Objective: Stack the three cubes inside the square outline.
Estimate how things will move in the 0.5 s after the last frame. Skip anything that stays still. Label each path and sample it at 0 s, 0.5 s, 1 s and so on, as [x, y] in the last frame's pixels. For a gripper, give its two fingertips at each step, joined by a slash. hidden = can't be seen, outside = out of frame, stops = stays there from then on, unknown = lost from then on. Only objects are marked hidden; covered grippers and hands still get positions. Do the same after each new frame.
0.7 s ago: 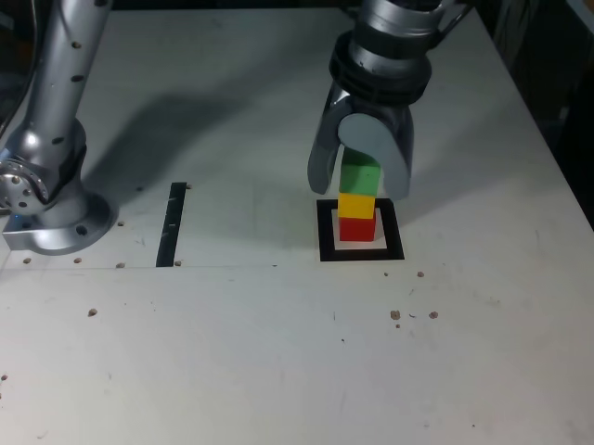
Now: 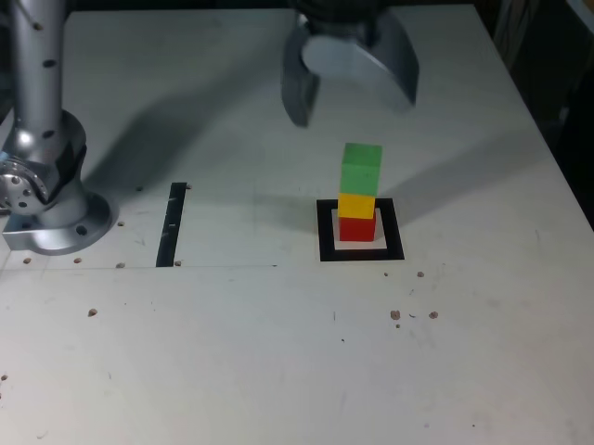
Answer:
gripper: [403, 128]/[313, 113] [290, 120]/[201, 103]

